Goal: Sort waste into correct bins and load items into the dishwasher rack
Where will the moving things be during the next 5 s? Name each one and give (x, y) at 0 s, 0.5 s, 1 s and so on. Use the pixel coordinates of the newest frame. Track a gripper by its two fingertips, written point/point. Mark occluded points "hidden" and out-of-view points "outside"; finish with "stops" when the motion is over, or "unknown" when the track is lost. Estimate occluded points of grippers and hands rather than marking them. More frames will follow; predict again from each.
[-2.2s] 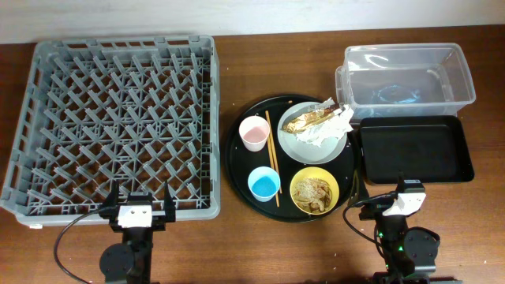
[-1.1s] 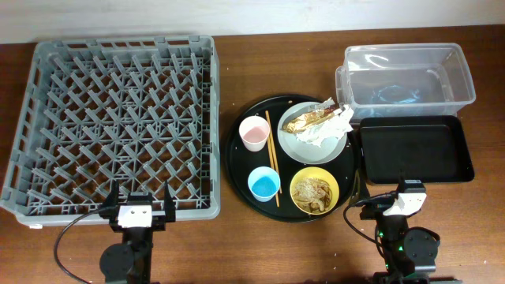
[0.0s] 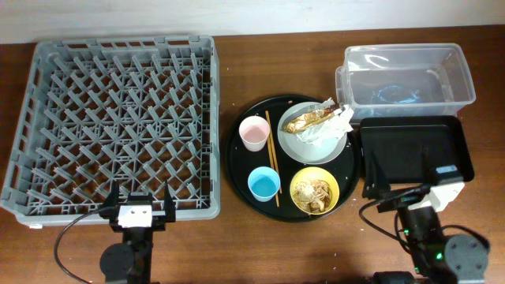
gold foil wrapper: (310, 120) (310, 120) (310, 120) (311, 121) (312, 122) (362, 85) (383, 89) stops
crumpled white napkin: (326, 125) (326, 125) (326, 125) (326, 123) (326, 119) (375, 78) hidden hidden (400, 88) stops
yellow bowl: (314, 190) (314, 190) (314, 190) (314, 190) (314, 190) (314, 190) (314, 190) (314, 190) (314, 190) (318, 189) (352, 158)
food scraps: (312, 194) (312, 194) (312, 194) (312, 194) (312, 194) (312, 194) (312, 194) (312, 194) (312, 194) (317, 193) (356, 164)
robot's right gripper: (370, 152)/(418, 145) (343, 121)/(382, 113) (297, 98)/(331, 105) (303, 114)/(330, 134) (314, 117)/(314, 117) (402, 57)/(411, 63) (367, 96)/(398, 108) (293, 171)/(312, 171) (288, 181)/(306, 181) (292, 186)/(300, 186) (299, 173)/(299, 173)

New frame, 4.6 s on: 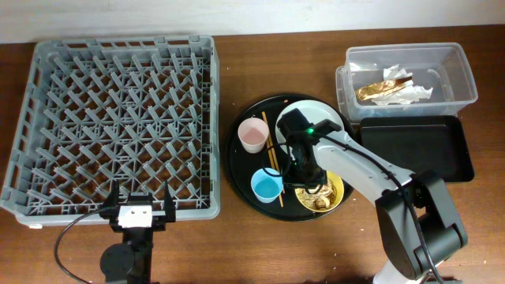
yellow bowl: (320, 189) (360, 150) (402, 113) (408, 116) (394, 121) (362, 136) (322, 175) (316, 179) stops
food scraps: (318, 192) (365, 157) (410, 127) (414, 148) (415, 156) stops
blue cup: (267, 185) (268, 185) (268, 185) (268, 185) (268, 185) (268, 185) (268, 185) (268, 185) (268, 183) (281, 151) (288, 123)
robot's left gripper: (119, 182)/(164, 182) (119, 182)/(163, 182) (119, 182)/(164, 182) (119, 182)/(163, 182) (119, 182)/(163, 182) (119, 182)/(164, 182) (119, 182)/(164, 182) (119, 182)/(163, 182) (119, 182)/(163, 182) (119, 182)/(163, 182) (135, 164)/(178, 169)
robot's right gripper: (294, 186)/(300, 186) (307, 151)/(308, 151) (393, 107)/(393, 107) (411, 116)/(411, 116) (415, 116)/(415, 116) (344, 134)/(344, 134) (303, 181)/(304, 181) (292, 160)/(303, 159) (279, 179)/(280, 179) (289, 160)/(289, 160) (305, 118)/(306, 118)

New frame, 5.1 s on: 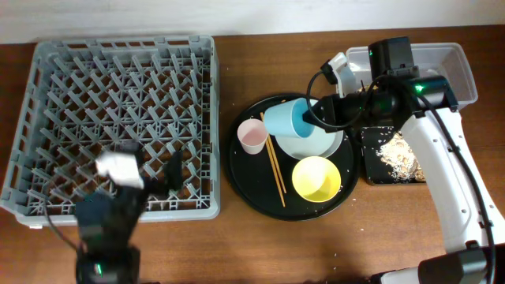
blue cup: (289, 118) (284, 108) (262, 88) (251, 90) (227, 91) (193, 109) (184, 148) (189, 165) (191, 169) stops
pink cup: (252, 136) (252, 136) (252, 136) (252, 136) (252, 136) (252, 136) (252, 136) (252, 136) (253, 135) (256, 129) (259, 105)
robot's left gripper: (135, 144)/(178, 150) (190, 82)/(208, 83) (231, 109)/(242, 96) (246, 99)/(252, 90) (246, 93)/(251, 87) (162, 127)/(183, 116) (174, 152)/(200, 149) (175, 161)/(201, 158) (172, 118)/(211, 112) (175, 103)/(214, 95) (224, 89)/(248, 87)
robot's right gripper: (305, 117)/(305, 117) (300, 105)/(300, 105) (275, 88)/(275, 88) (256, 89)/(256, 89) (251, 95)/(256, 92) (261, 100)/(286, 102) (265, 100)/(293, 102) (266, 101)/(293, 103) (266, 107)/(287, 107) (267, 129)/(267, 129) (297, 87)/(297, 87)

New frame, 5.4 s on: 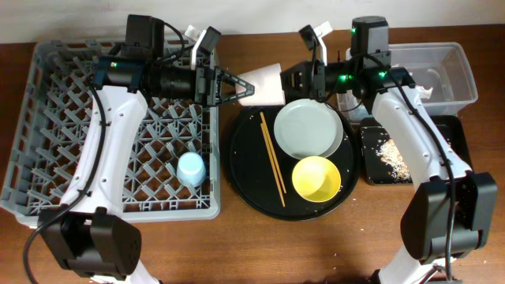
pink cup: (261, 85) (257, 83) (252, 82) (233, 94) (210, 110) (187, 125) (192, 127) stops
robot's left gripper: (243, 88)/(254, 90) (247, 90)/(256, 92) (249, 88)/(257, 92) (199, 95)/(220, 93) (178, 116)/(202, 112) (171, 128)/(203, 123) (172, 102)/(208, 96) (200, 89)/(238, 89) (191, 84)/(231, 82) stops
robot's right gripper: (271, 82)/(271, 82) (253, 81)/(253, 81) (249, 80)/(253, 78) (260, 88)/(281, 93) (275, 94)/(301, 100) (275, 94)/(301, 100) (278, 97)/(299, 100) (324, 135)/(350, 137) (320, 161)/(343, 163) (329, 161)/(350, 162) (328, 166)/(347, 167)

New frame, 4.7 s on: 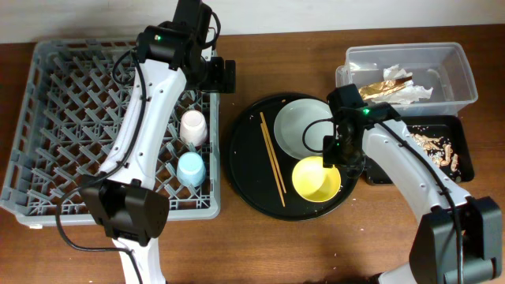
yellow bowl: (316, 179) (316, 179) (316, 179) (311, 169) (299, 145) (228, 80) (165, 39) (170, 53) (171, 54) (174, 57) (181, 61)
robot's left gripper: (191, 84)/(231, 83) (198, 89)/(237, 88) (273, 139)/(303, 147) (295, 170)/(302, 173) (292, 169)/(292, 169) (188, 76)/(188, 76) (156, 51)/(156, 51) (172, 62)/(172, 62) (179, 67)/(179, 67) (167, 63)/(167, 63) (174, 70)/(174, 70)
robot's right gripper: (329, 163)/(348, 164) (328, 160)/(346, 162) (357, 93)/(380, 101) (360, 95)/(385, 103) (354, 94)/(392, 107) stops

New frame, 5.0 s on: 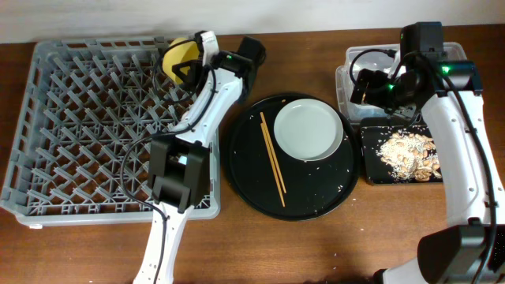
yellow bowl: (181, 61) (194, 75) (195, 77) hidden hidden hidden hidden (195, 77) stops
grey plate: (309, 129) (309, 129) (309, 129) (291, 113) (274, 97) (247, 85) (214, 76) (182, 68) (176, 67) stops
robot's left gripper: (174, 70)/(174, 70) (194, 81)/(211, 84) (265, 97)/(288, 102) (279, 118)/(285, 119) (274, 95)/(274, 95) (144, 41)/(144, 41) (106, 51)/(106, 51) (131, 66)/(152, 65) (253, 113)/(275, 118) (266, 136)/(284, 137) (269, 144)/(284, 145)

